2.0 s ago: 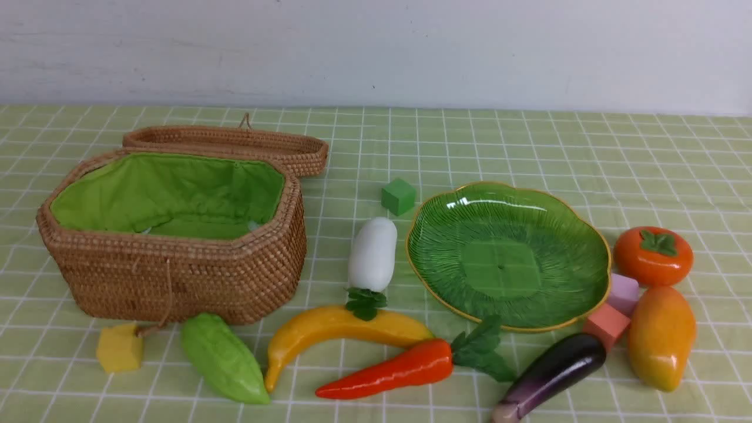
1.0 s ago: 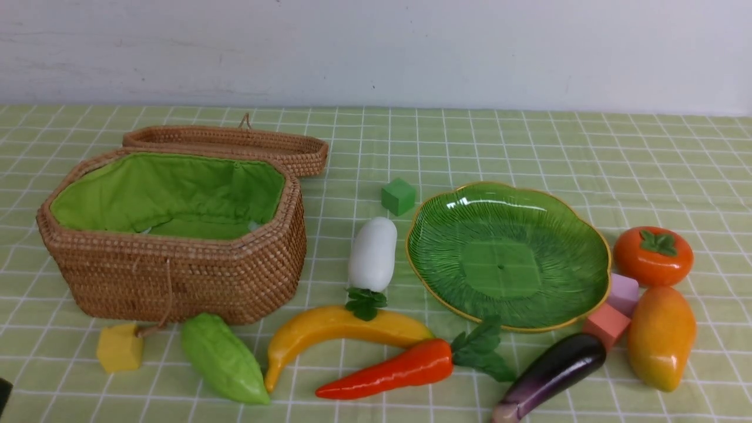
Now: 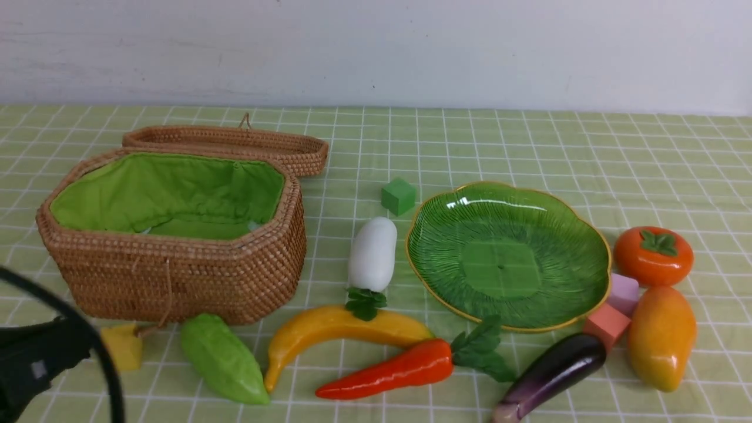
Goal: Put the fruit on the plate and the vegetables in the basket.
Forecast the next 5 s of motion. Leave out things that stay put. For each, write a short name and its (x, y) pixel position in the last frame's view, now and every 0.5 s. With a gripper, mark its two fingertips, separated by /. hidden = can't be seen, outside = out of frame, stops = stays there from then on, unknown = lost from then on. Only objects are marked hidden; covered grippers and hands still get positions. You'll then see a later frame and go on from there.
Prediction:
green bitter gourd: (224, 358) (224, 358) (224, 358) (224, 358) (223, 362) (213, 368) (204, 374) (197, 377) (186, 379) (157, 370) (189, 207)
robot's left gripper: (82, 340)/(82, 340) (137, 357)/(137, 357) (185, 351)/(225, 345) (193, 351)/(256, 340) (193, 357)/(251, 349) (185, 362)/(228, 358) (171, 367)/(232, 361) (170, 373)/(231, 369) (168, 377)/(217, 374) (129, 374)/(187, 370) (157, 210)/(206, 239)

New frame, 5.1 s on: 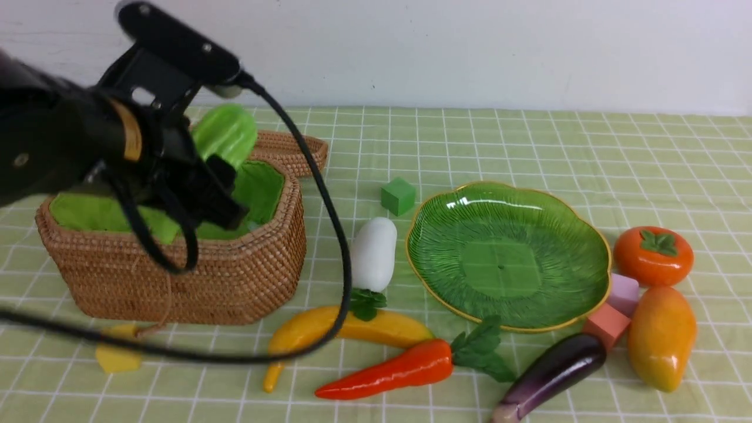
green bitter gourd: (199, 167) (163, 147) (162, 161) (168, 219) hidden hidden (169, 230) hidden (169, 230) (163, 231) (157, 233)
orange carrot with leaves: (414, 365) (414, 365) (414, 365) (414, 365) (414, 365) (415, 368) (417, 371) (417, 328) (256, 163) (210, 185) (202, 243)
robot's left gripper: (171, 162)/(217, 193) (150, 140)/(179, 174) (148, 139)/(175, 184) (184, 146)/(206, 164) (373, 377)/(377, 386) (391, 349)/(413, 411) (390, 373)/(398, 406) (385, 341)/(395, 372) (217, 147)/(234, 176) (161, 149)/(179, 189) (184, 139)/(214, 165)

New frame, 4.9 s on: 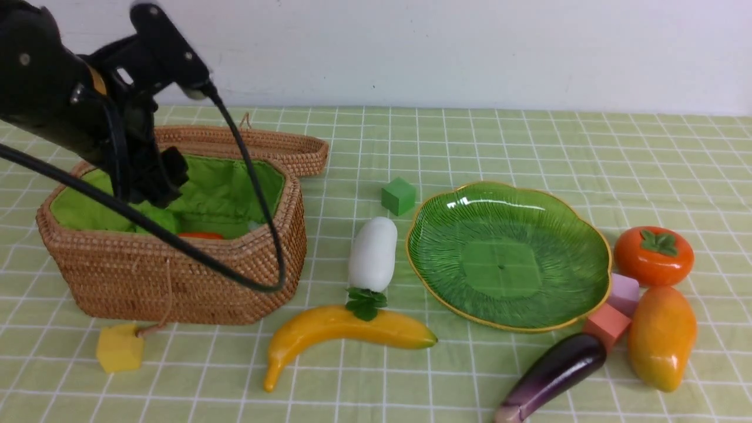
yellow banana: (343, 335) (343, 335) (343, 335) (344, 339) (345, 344) (374, 324) (492, 230) (514, 246) (492, 253) (500, 252) (502, 258)
robot's left gripper: (144, 136)/(181, 183) (350, 288)/(350, 288) (325, 322)/(348, 357) (324, 305)/(342, 346) (309, 327)/(321, 358) (309, 334)/(324, 370) (482, 204)/(512, 228) (492, 214)/(521, 240) (459, 205)/(496, 236) (420, 176)/(420, 176) (354, 246)/(385, 269)
robot's right gripper: outside (751, 320)/(751, 315) outside outside outside outside outside outside outside outside outside

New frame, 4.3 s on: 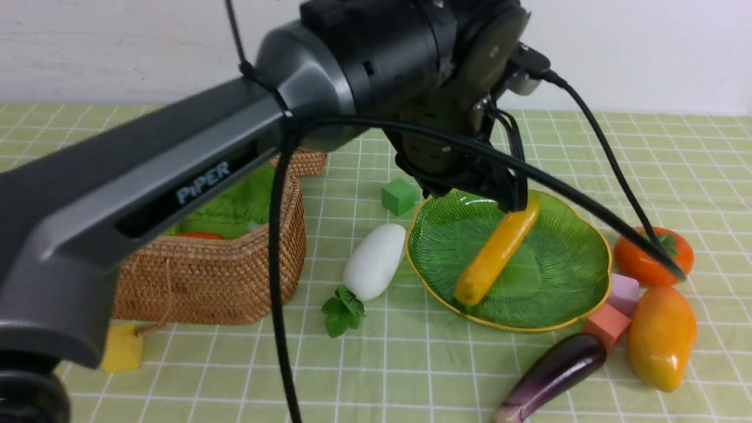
yellow banana: (499, 249) (502, 256) (504, 263) stops
white radish with leaves: (367, 275) (364, 273) (362, 271) (356, 267) (350, 242) (276, 123) (170, 136) (185, 189) (195, 210) stops
robot's left gripper: (433, 183)/(434, 185) (385, 249)/(393, 255) (339, 257)/(384, 291) (352, 248)/(383, 280) (339, 221)/(373, 249) (262, 99)/(304, 140) (142, 117)/(175, 152) (148, 125)/(186, 165) (192, 58)/(194, 59) (216, 282)/(216, 282) (177, 360)/(177, 360)
robot's right gripper: outside outside outside outside outside outside outside outside outside (670, 261)/(682, 258) (653, 311)/(671, 310)

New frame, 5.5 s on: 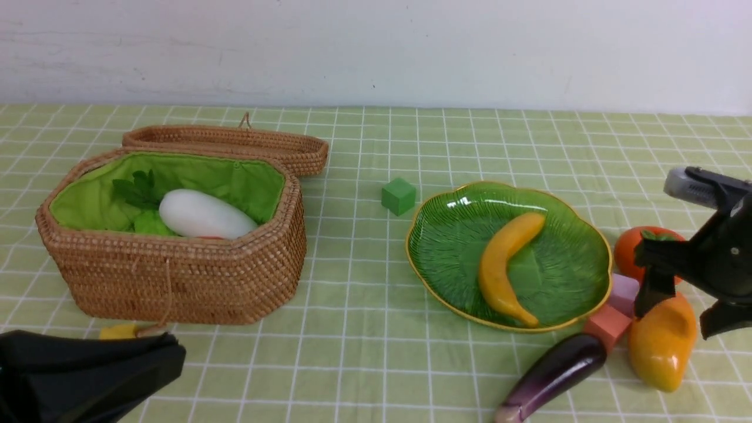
yellow-orange mango: (662, 337) (661, 337) (660, 336) (638, 301) (591, 259) (545, 238) (538, 248) (542, 256) (555, 264) stops
orange-red persimmon: (653, 256) (652, 255) (651, 254) (652, 255) (653, 256) (653, 256) (653, 256) (644, 246) (661, 243) (547, 197) (504, 196)
robot's left gripper: (175, 358)/(175, 358) (175, 358)/(175, 358) (176, 358)/(176, 358) (175, 358)/(176, 358) (172, 311)/(173, 311) (173, 279)/(175, 281) (173, 275)/(175, 278) (171, 273)/(174, 277) (170, 272)/(174, 277) (167, 318)/(171, 323) (164, 333)/(169, 339)
robot's right gripper: (632, 309)/(695, 328) (626, 325)/(684, 341) (627, 330)/(684, 344) (657, 327)/(716, 335) (534, 231)/(578, 237) (525, 233)/(575, 235) (649, 197)/(706, 205) (633, 233)/(677, 257) (623, 237)/(658, 257) (541, 168)/(579, 179) (435, 207)/(476, 206)

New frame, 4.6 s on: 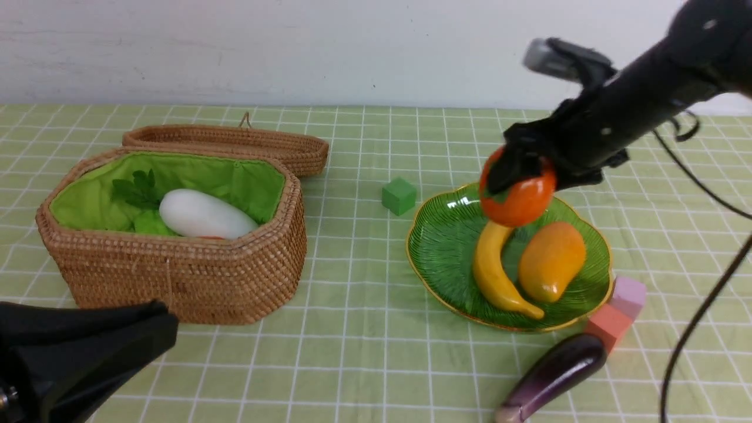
yellow banana: (498, 262) (505, 264) (511, 267) stops
orange-red persimmon: (517, 186) (500, 199) (484, 213) (474, 221) stops
purple eggplant: (551, 376) (551, 376) (551, 376) (552, 378) (555, 384) (558, 389) (534, 384) (385, 303) (203, 138) (202, 192) (201, 224)
robot's left gripper: (165, 322)/(170, 328) (163, 336)/(168, 342) (160, 355)/(165, 361) outside outside outside outside (108, 357)/(108, 357) outside outside outside
robot's right gripper: (493, 184)/(531, 189) (432, 210)/(479, 208) (506, 201)/(524, 198) (587, 392)/(588, 365) (544, 414)/(521, 351) outside/(520, 376) (543, 422)/(526, 388) (353, 317)/(361, 276) (161, 118)/(189, 91) (156, 170)/(202, 120) (299, 194)/(302, 191)

